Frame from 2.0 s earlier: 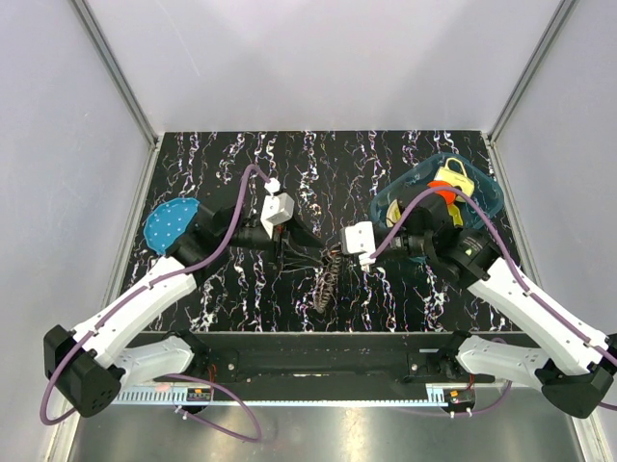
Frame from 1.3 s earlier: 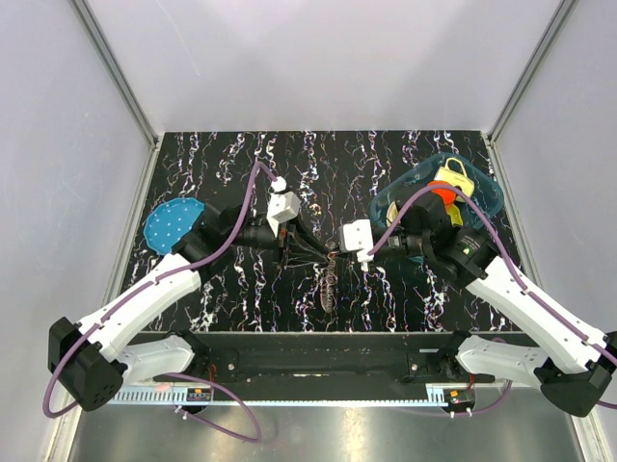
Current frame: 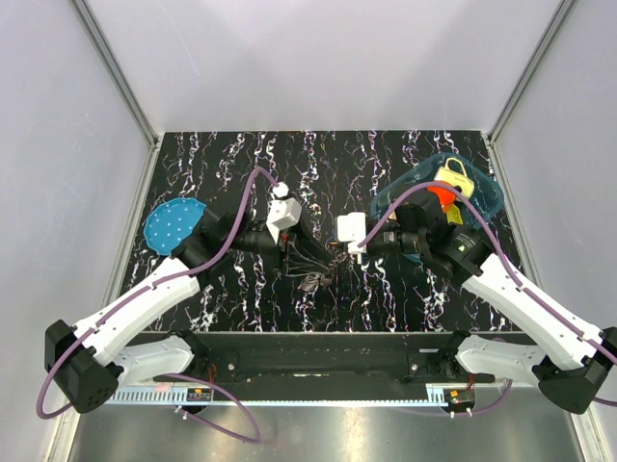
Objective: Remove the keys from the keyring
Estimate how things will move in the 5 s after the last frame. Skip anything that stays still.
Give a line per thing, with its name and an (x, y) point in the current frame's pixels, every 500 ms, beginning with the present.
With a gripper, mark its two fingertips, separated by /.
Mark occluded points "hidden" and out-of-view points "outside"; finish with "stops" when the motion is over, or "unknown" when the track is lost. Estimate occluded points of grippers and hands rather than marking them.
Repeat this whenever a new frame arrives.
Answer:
large metal keyring with wire loops: (320, 270) (333, 268) (330, 273) (326, 271) (322, 276) (324, 276) (326, 274) (329, 276) stops
left gripper: (333, 259)/(330, 270) (318, 241)/(318, 259) (320, 239)/(322, 258) (320, 238)/(323, 258) (324, 239)/(325, 256) (328, 244)/(328, 256) (327, 249)/(326, 258) (329, 251)/(328, 258) (330, 252)/(330, 259) stops

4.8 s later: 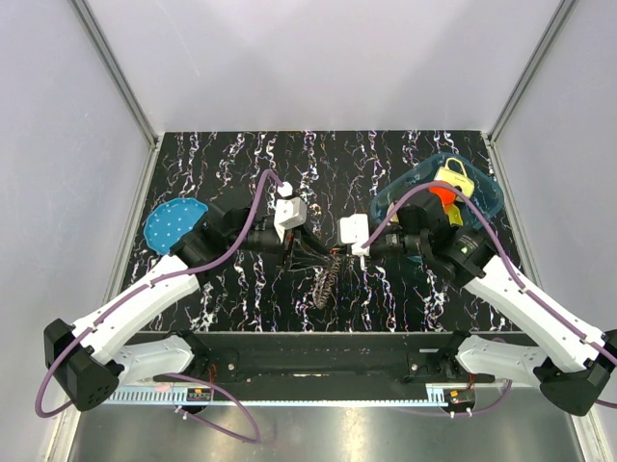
large metal keyring with wire loops: (327, 278) (331, 281) (332, 277) (329, 277) (327, 278) (327, 275) (326, 267) (323, 265) (329, 267) (333, 265) (332, 270)
left gripper: (331, 254)/(329, 263) (333, 255)/(331, 265) (332, 252)/(331, 258) (331, 251)/(330, 255) (332, 250)/(331, 253) (332, 247)/(332, 250) (332, 242)/(331, 245) (332, 239)/(331, 242) (328, 238)/(327, 241) (326, 239)/(325, 243) (325, 241)/(324, 245)

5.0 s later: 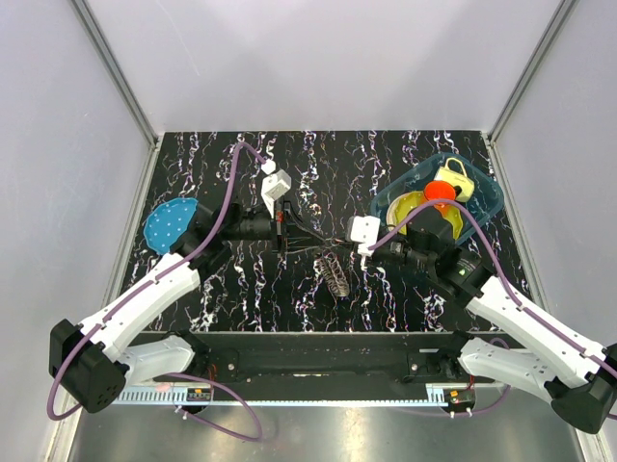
left gripper: (325, 241)/(324, 245) (325, 246)/(324, 251) (326, 250)/(325, 255) (327, 243)/(326, 248) (328, 236)/(327, 240) (326, 241)/(325, 245) (326, 245)/(325, 249) (327, 247)/(326, 251) (330, 246)/(329, 249) (332, 241)/(331, 246) (312, 216)/(315, 228)

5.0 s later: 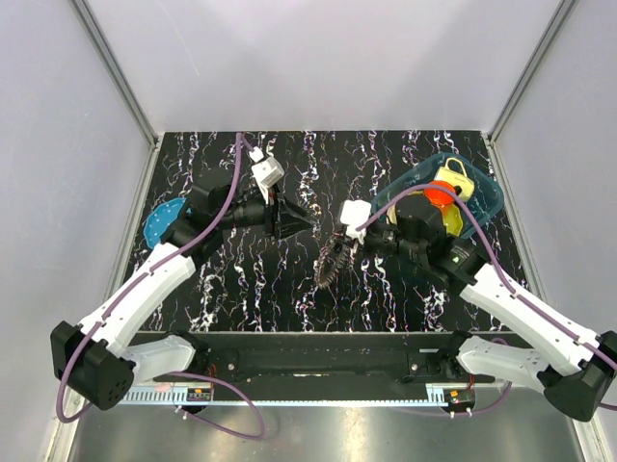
large metal keyring with wire loops: (333, 261) (319, 257) (322, 262) (332, 271) (317, 276) (314, 280) (311, 275) (309, 271) (311, 270) (319, 272) (325, 274)
red-headed key: (340, 236) (336, 240) (341, 253) (342, 264) (334, 270) (325, 270) (321, 268) (320, 266) (323, 266) (330, 266) (328, 264)
left gripper: (310, 214)/(313, 226) (307, 226)/(313, 241) (303, 236)/(310, 250) (300, 241)/(307, 256) (303, 247)/(308, 265) (307, 252)/(312, 271) (308, 249)/(313, 269) (308, 249)/(311, 262) (306, 248)/(308, 257) (297, 240)/(308, 261) (295, 241)/(307, 263)
right gripper: (339, 234)/(339, 238) (335, 238)/(335, 242) (333, 248)/(335, 250) (330, 256)/(333, 258) (323, 262)/(326, 265) (314, 261)/(317, 264) (311, 258)/(313, 261) (309, 256)/(311, 259) (312, 257)/(314, 259) (319, 255)/(320, 258) (318, 254)/(320, 257)

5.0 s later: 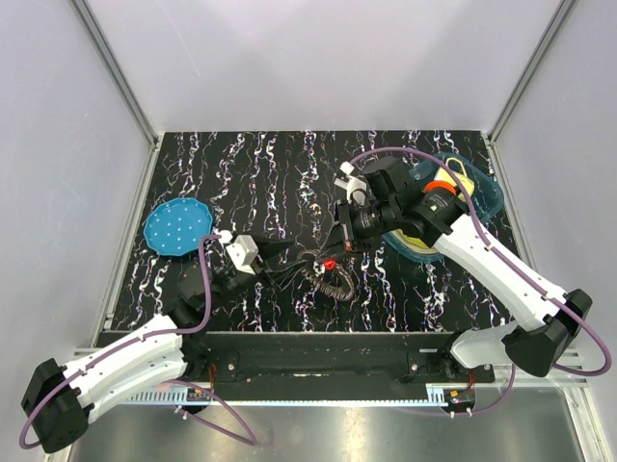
large metal keyring with wire loops: (326, 274) (323, 260) (329, 267) (331, 262) (332, 263) (328, 262) (320, 266) stops
left gripper: (295, 242)/(307, 263) (300, 240)/(311, 262) (309, 242)/(316, 262) (317, 241)/(319, 258) (320, 243)/(320, 254) (321, 243)/(320, 249) stops

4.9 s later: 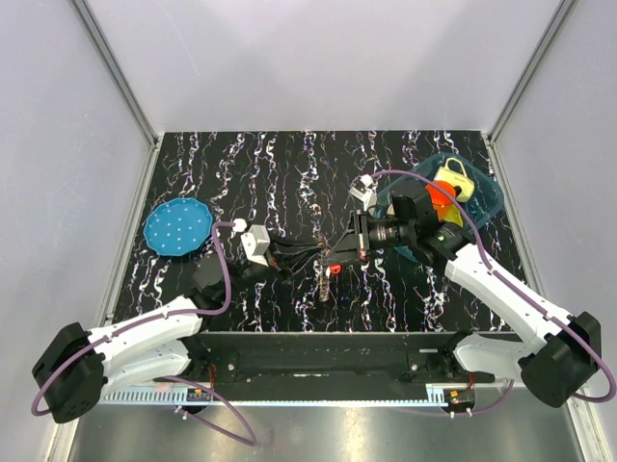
large metal keyring with wire loops: (323, 269) (319, 265) (316, 263) (312, 262) (295, 253) (279, 245) (275, 243) (270, 221) (261, 234) (259, 243) (259, 244)
red-headed key: (334, 269) (332, 269) (329, 266) (330, 269) (335, 252) (335, 233) stops
left gripper: (324, 245)/(323, 248) (322, 244)/(321, 247) (320, 241)/(319, 245) (317, 238)/(316, 242) (295, 229)/(294, 232) (276, 227)/(275, 230) (270, 225)/(268, 231) (258, 206)/(254, 221) (251, 237)/(247, 246) (261, 235)/(261, 254) (250, 213)/(272, 235)
right gripper: (324, 258)/(326, 261) (323, 257)/(325, 260) (321, 255)/(323, 258) (322, 259)/(324, 262) (332, 242)/(335, 245) (333, 226)/(339, 228) (330, 216)/(341, 218) (342, 203)/(349, 207) (346, 211)/(357, 220) (349, 223)/(363, 230) (363, 235)/(383, 254)

